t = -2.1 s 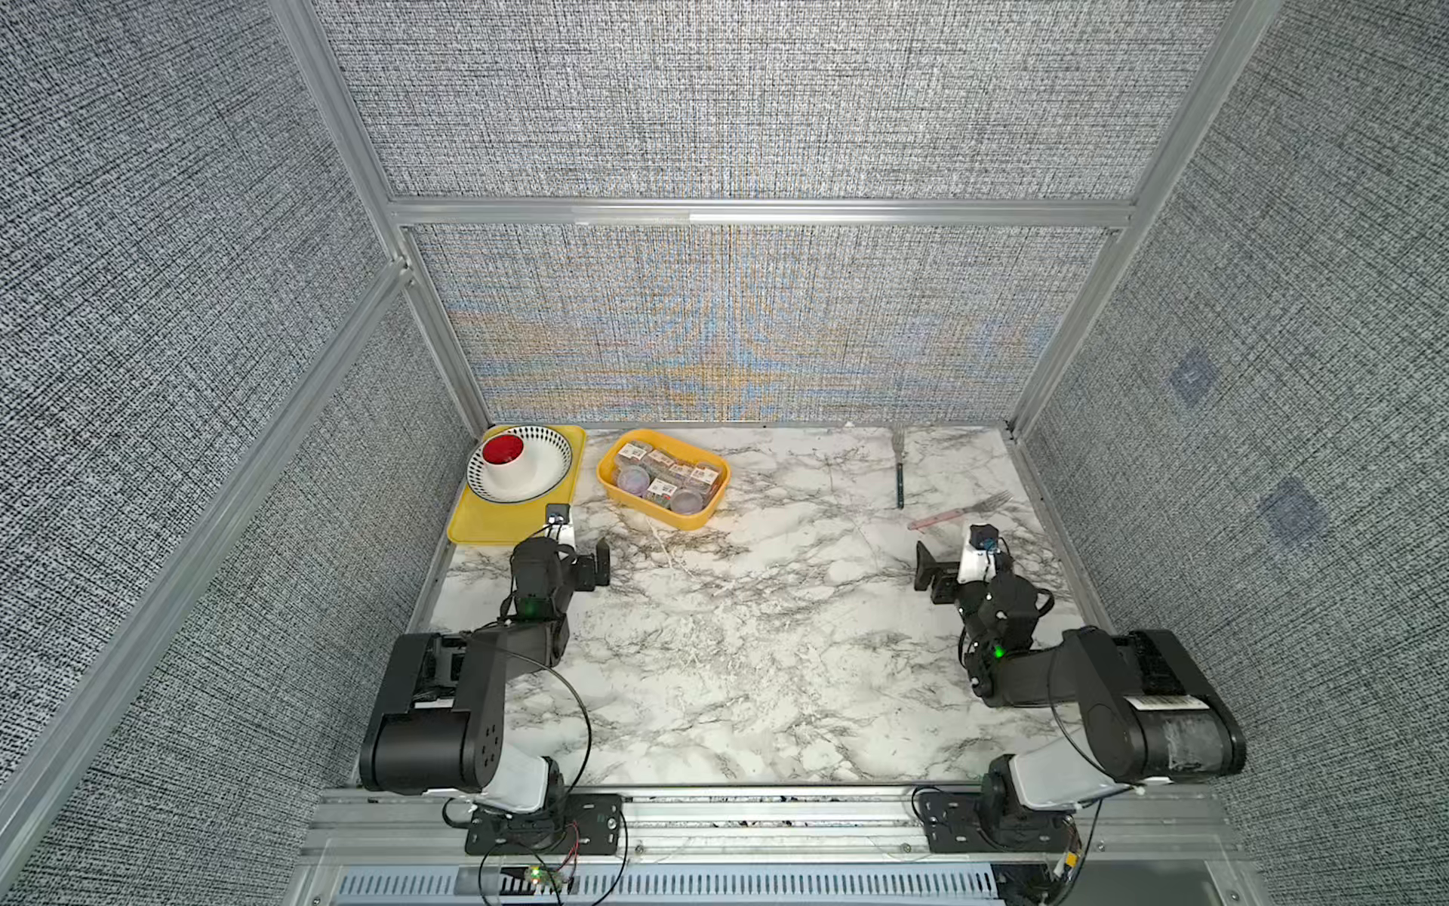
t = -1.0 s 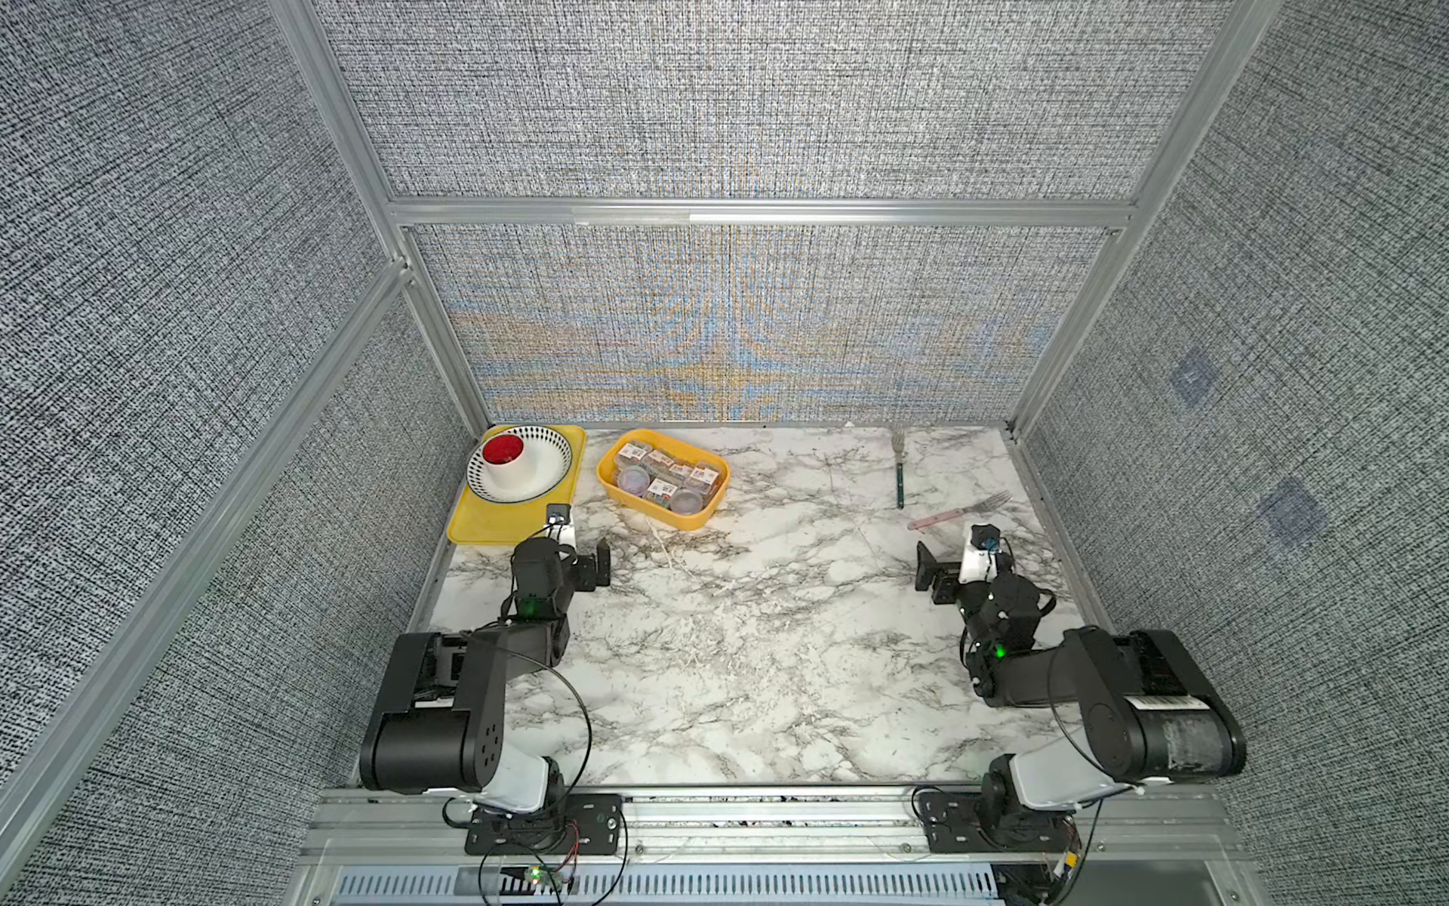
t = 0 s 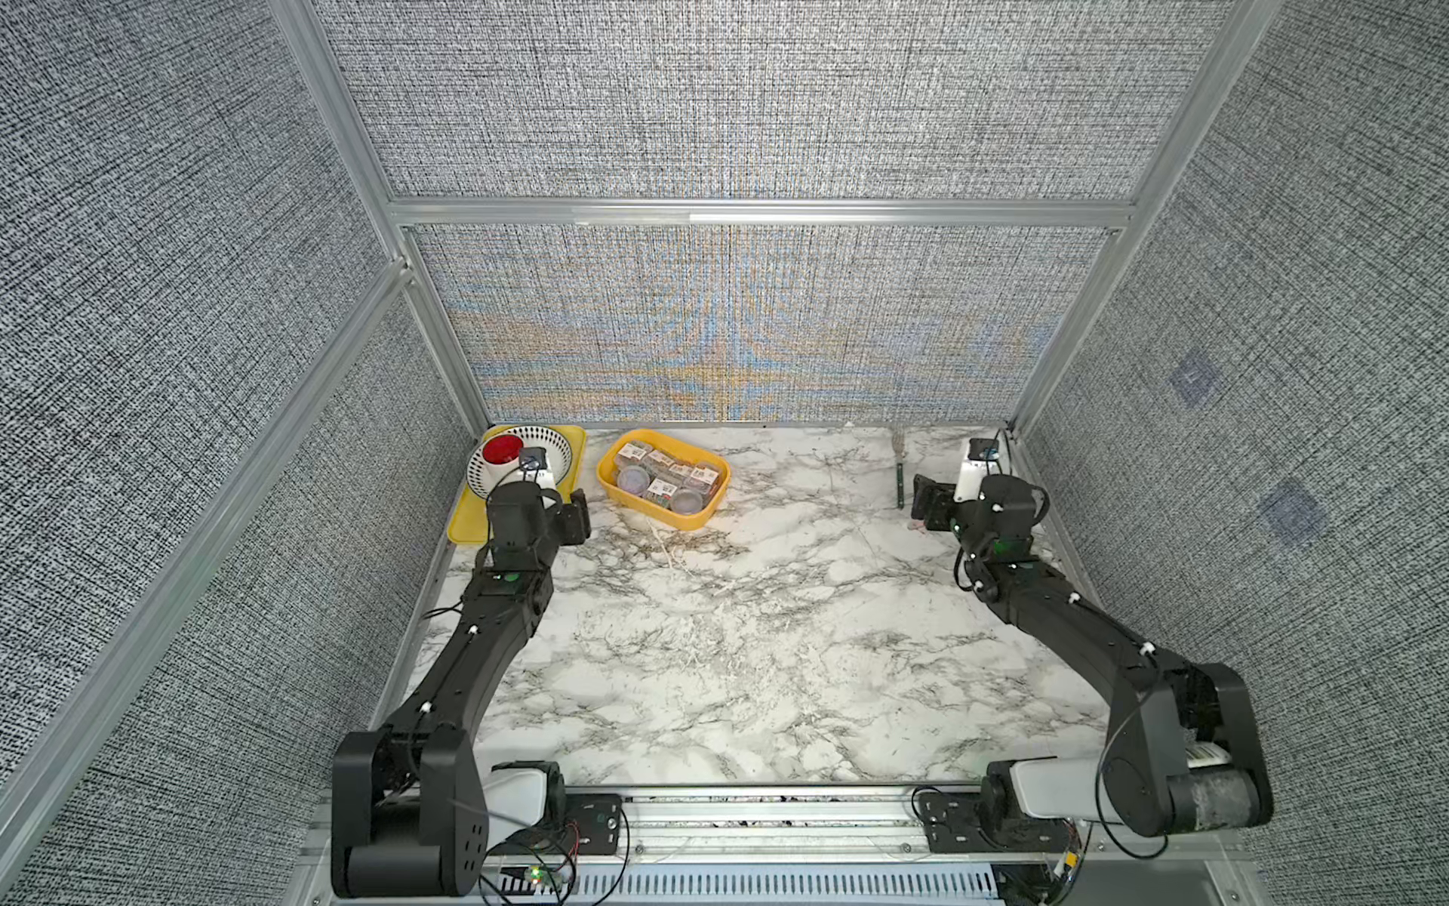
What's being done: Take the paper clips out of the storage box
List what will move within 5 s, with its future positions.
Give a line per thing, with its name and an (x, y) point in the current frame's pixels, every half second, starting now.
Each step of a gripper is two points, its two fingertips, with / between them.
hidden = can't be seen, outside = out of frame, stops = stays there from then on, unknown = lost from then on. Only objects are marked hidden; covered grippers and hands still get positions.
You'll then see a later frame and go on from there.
yellow storage box: (663, 478) (663, 478) (663, 478) (663, 478) (672, 482) (733, 512) (770, 560) (761, 585) stops
round tub of paper clips: (634, 480) (634, 480) (634, 480) (634, 480) (642, 485) (706, 527) (745, 580) (736, 607) (736, 607) hidden hidden
round tub of paper clips: (686, 498) (686, 498) (686, 498) (686, 498) (696, 502) (770, 530) (814, 578) (806, 600) hidden hidden hidden
square labelled paper clip case: (661, 489) (661, 489) (661, 489) (661, 489) (670, 493) (738, 529) (780, 578) (772, 602) hidden hidden hidden
square labelled paper clip case: (702, 478) (702, 478) (702, 478) (702, 478) (710, 480) (771, 501) (807, 544) (797, 564) hidden hidden hidden
robot's left gripper: (539, 496)/(580, 493) (525, 544)/(561, 538) (527, 557)/(564, 551) (534, 556)/(571, 550) stops
robot's right gripper: (918, 476)/(966, 480) (829, 486)/(869, 496) (719, 490)/(749, 504) (707, 488)/(729, 501) (718, 494)/(723, 497) (798, 513)/(801, 514) (831, 565)/(835, 565) (817, 578)/(833, 579) (782, 563)/(814, 558) (717, 627)/(764, 599) (719, 618)/(758, 594)

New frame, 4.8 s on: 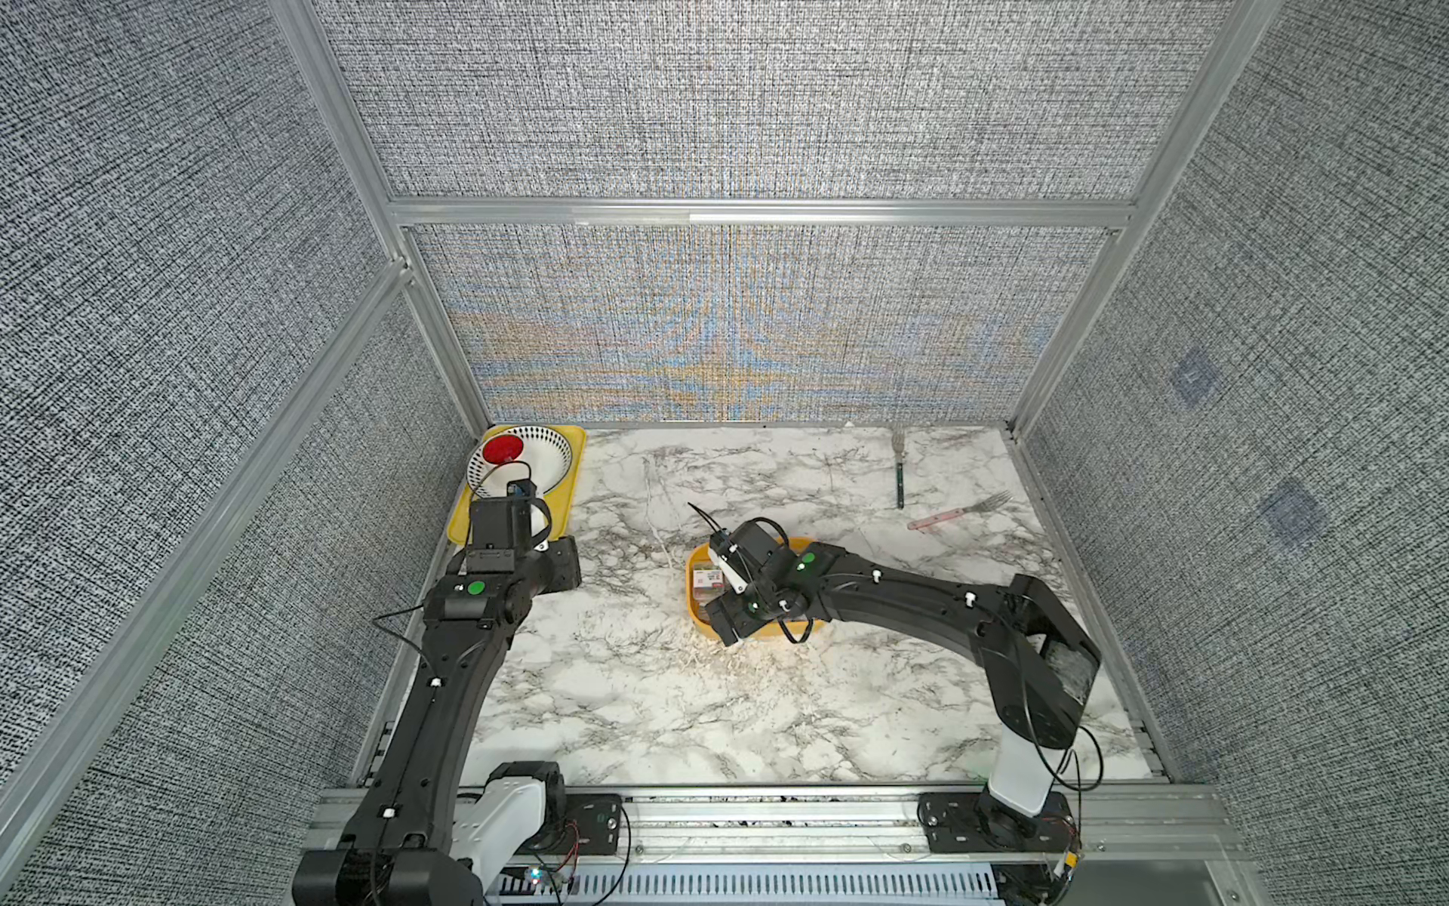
robot's left gripper: (538, 558)/(576, 553) (540, 558)/(578, 552) (540, 557)/(578, 552) (538, 556)/(576, 550) (512, 559)/(554, 551) (503, 556)/(546, 546) (503, 555)/(546, 546) (504, 555)/(547, 546) (503, 554)/(547, 544) (504, 551)/(546, 542) (621, 561)/(645, 560)
robot's right gripper: (714, 624)/(757, 596) (717, 615)/(748, 597) (721, 615)/(749, 598) (713, 570)/(745, 551) (687, 656)/(719, 630) (656, 680)/(685, 652) (648, 673)/(676, 646) (637, 681)/(668, 650) (629, 680)/(669, 641) (703, 611)/(751, 586) (827, 587)/(877, 583)

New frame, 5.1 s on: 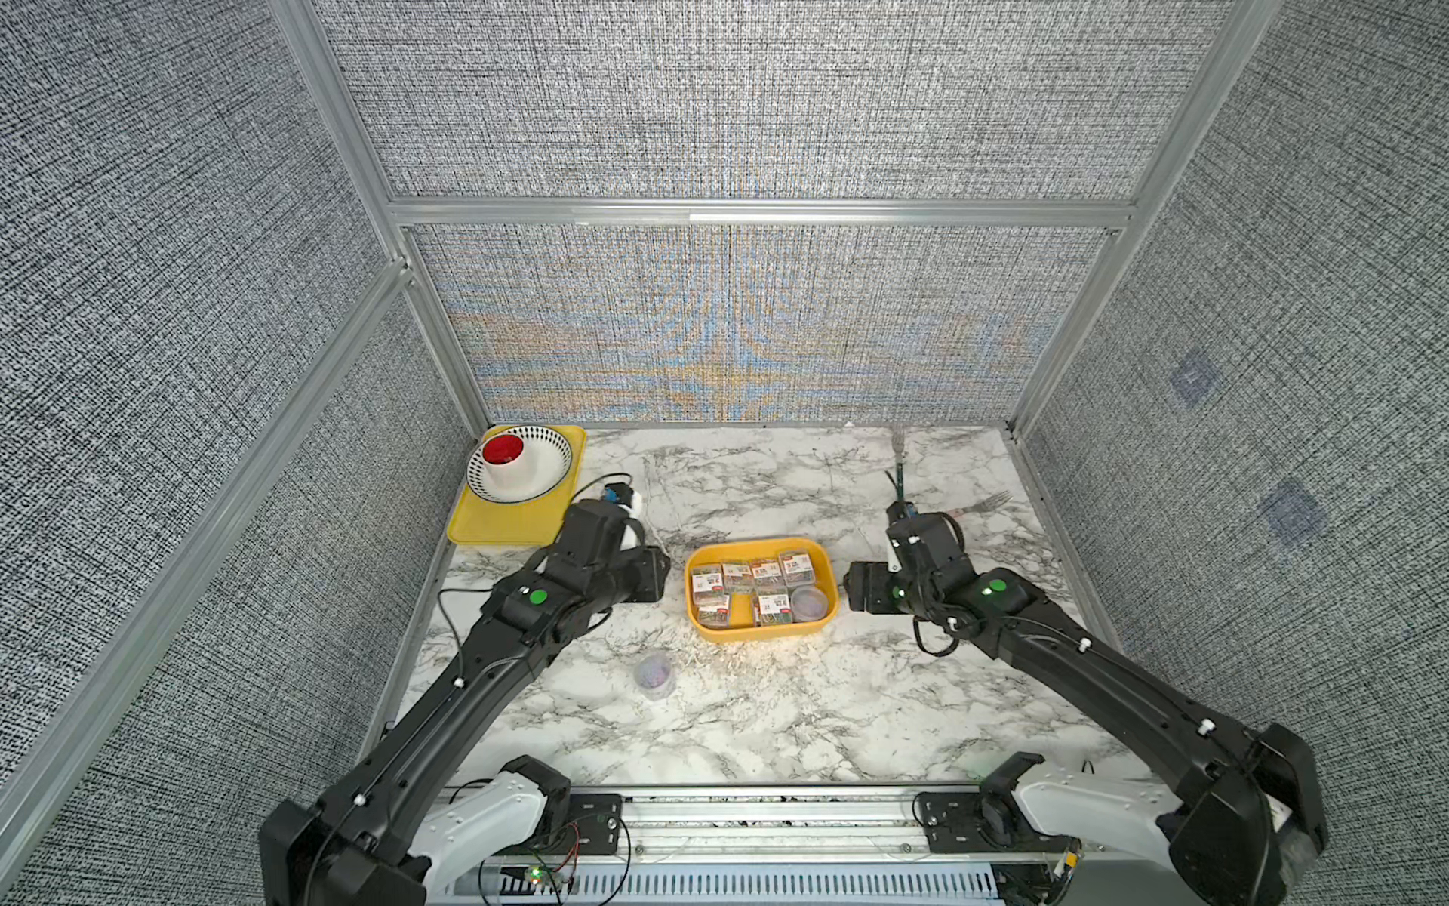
round tub of paper clips: (808, 602) (808, 602) (808, 602) (808, 602) (808, 602) (809, 603) (812, 603) (806, 587) (772, 582) hidden hidden
robot's left gripper: (646, 563)/(670, 562) (787, 573)/(821, 583) (797, 592)/(831, 606) (793, 587)/(828, 605) (796, 588)/(830, 606) (793, 591)/(829, 612) (797, 598)/(831, 617) (810, 543)/(844, 561) (653, 647)/(692, 664) (612, 745)/(653, 749) (632, 746)/(672, 749)
robot's right gripper: (845, 581)/(895, 581) (899, 570)/(947, 583) (909, 575)/(958, 590) (908, 582)/(956, 596) (906, 583)/(954, 596) (905, 585)/(952, 599) (903, 588)/(950, 601) (904, 579)/(951, 592) (900, 574)/(944, 590) (889, 573)/(934, 588) (886, 574)/(930, 589)

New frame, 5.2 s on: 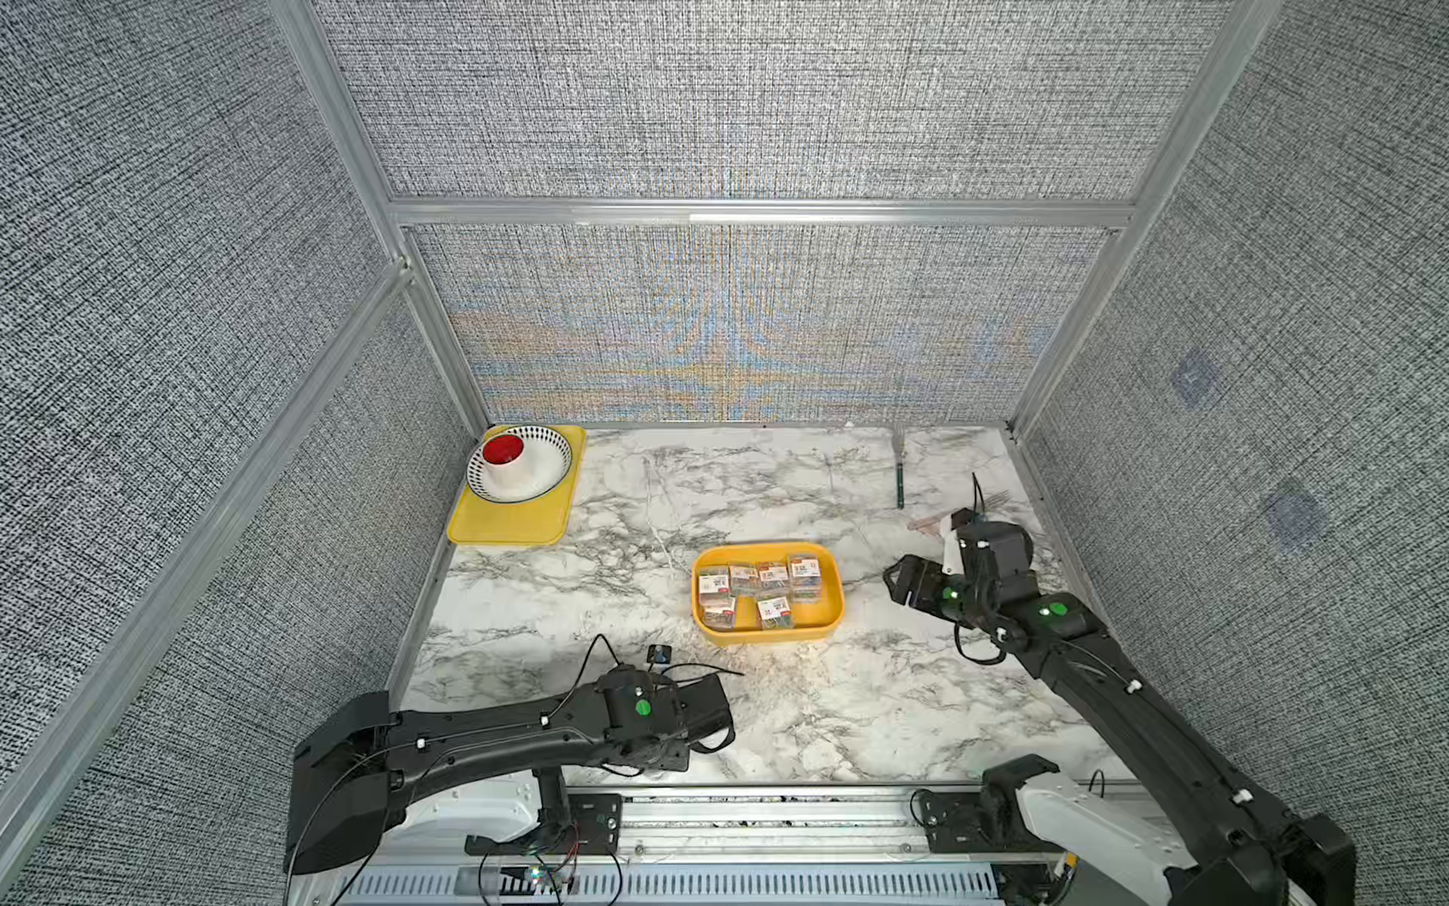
robot's left gripper: (635, 742)/(675, 745) (635, 740)/(674, 745) (631, 740)/(674, 747) (636, 717)/(688, 724) (615, 610)/(668, 616) (589, 555)/(640, 562) (577, 580)/(627, 585) stops
robot's right gripper: (885, 575)/(930, 590) (884, 575)/(929, 590) (883, 576)/(927, 590) (882, 575)/(926, 589) (875, 564)/(921, 576) (823, 568)/(870, 570) (767, 582)/(814, 574) (753, 589)/(799, 579) (753, 608)/(799, 596) (750, 613)/(794, 600) (753, 616)/(790, 606)

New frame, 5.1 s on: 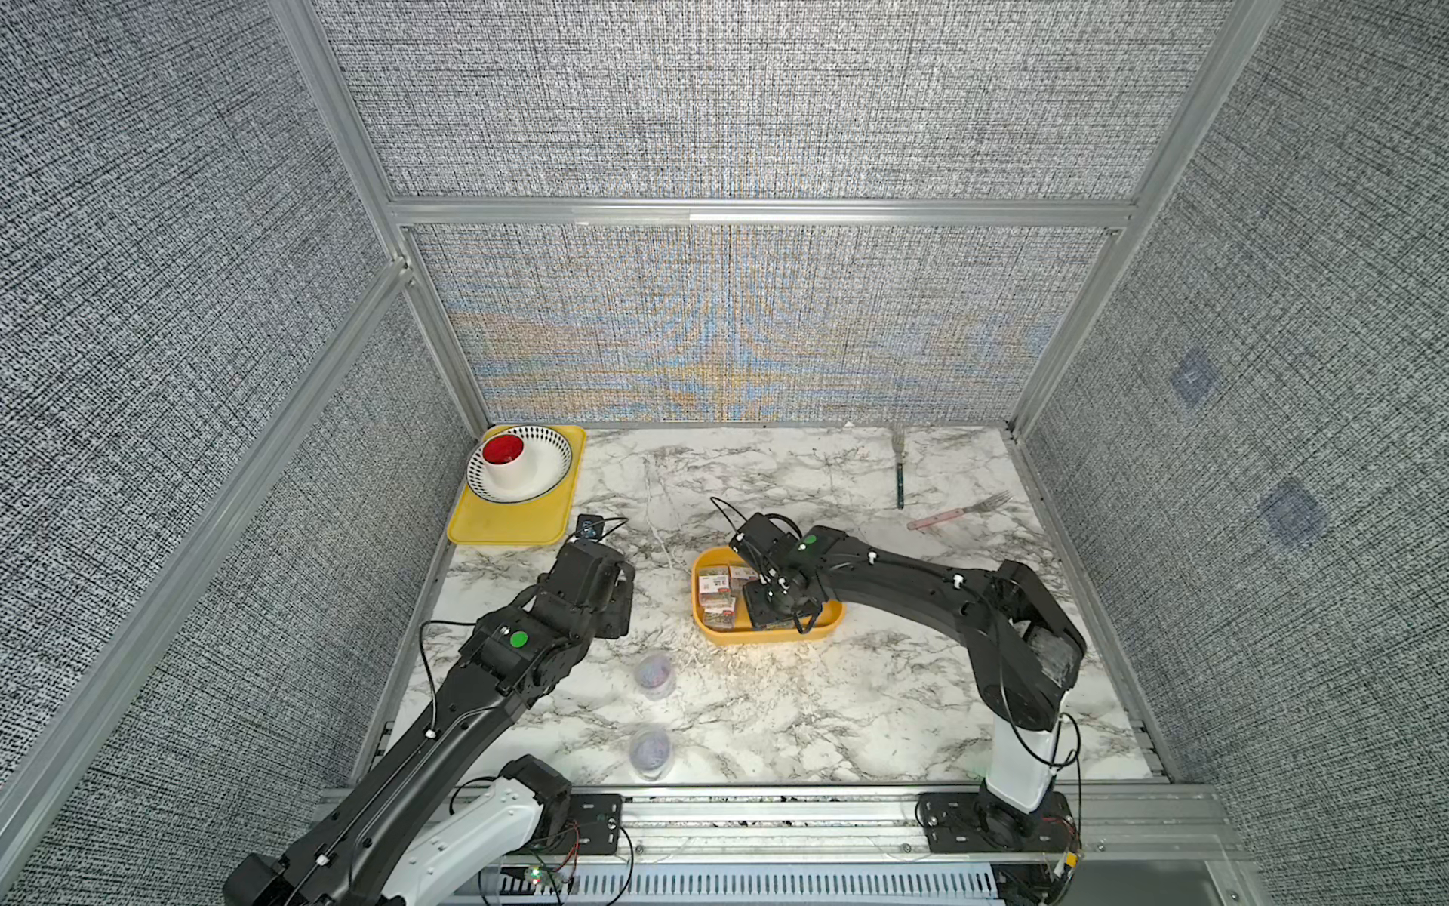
square labelled paper clip case: hidden hidden (756, 600) hidden hidden hidden (724, 675) stops
robot's right gripper: (755, 615)/(788, 606) (756, 584)/(784, 577) (752, 583)/(776, 563) (750, 682)/(755, 647) (728, 711)/(726, 677) (724, 696)/(721, 664) (724, 689)/(721, 657) (724, 691)/(722, 660) (726, 696)/(722, 650) (723, 690)/(723, 639) (784, 618)/(815, 587)

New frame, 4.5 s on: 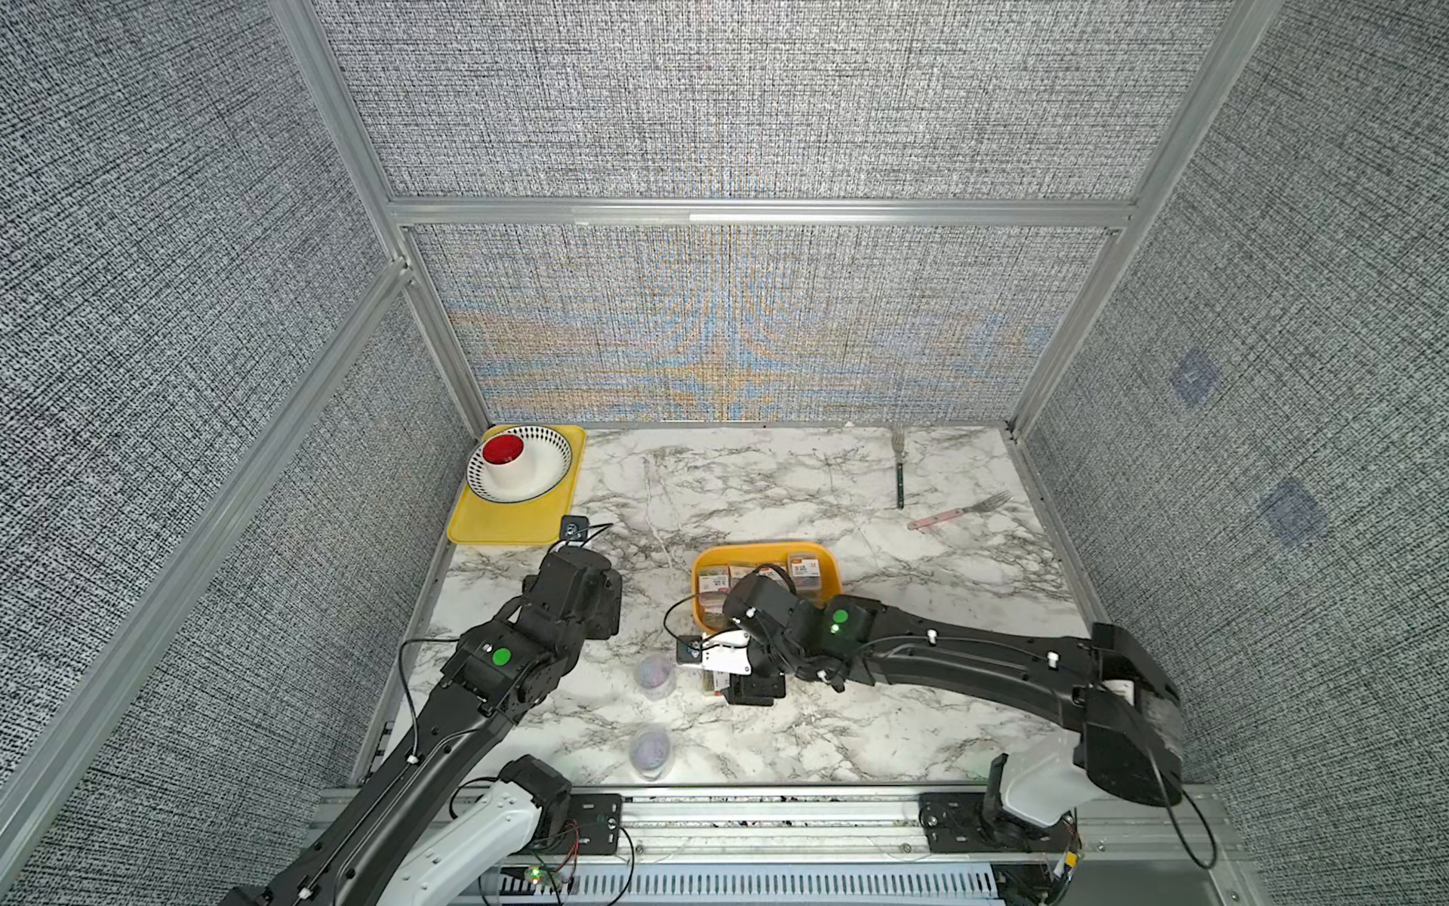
robot's left gripper: (556, 583)/(608, 586) (562, 584)/(611, 584) (633, 581)/(671, 584) (696, 581)/(733, 588) (734, 572)/(771, 584) (781, 565)/(821, 574) (789, 566)/(829, 574) (790, 571)/(824, 578) (797, 571)/(825, 577) (789, 545)/(822, 556) (730, 631)/(756, 657)
robot's right gripper: (723, 690)/(723, 639) (784, 618)/(815, 587) (864, 576)/(907, 569) (882, 567)/(924, 567) (887, 564)/(929, 564) (909, 564)/(953, 566) (912, 564)/(956, 566) (909, 564)/(953, 567) (906, 565)/(949, 567) (910, 552)/(950, 555) (896, 561)/(931, 568)

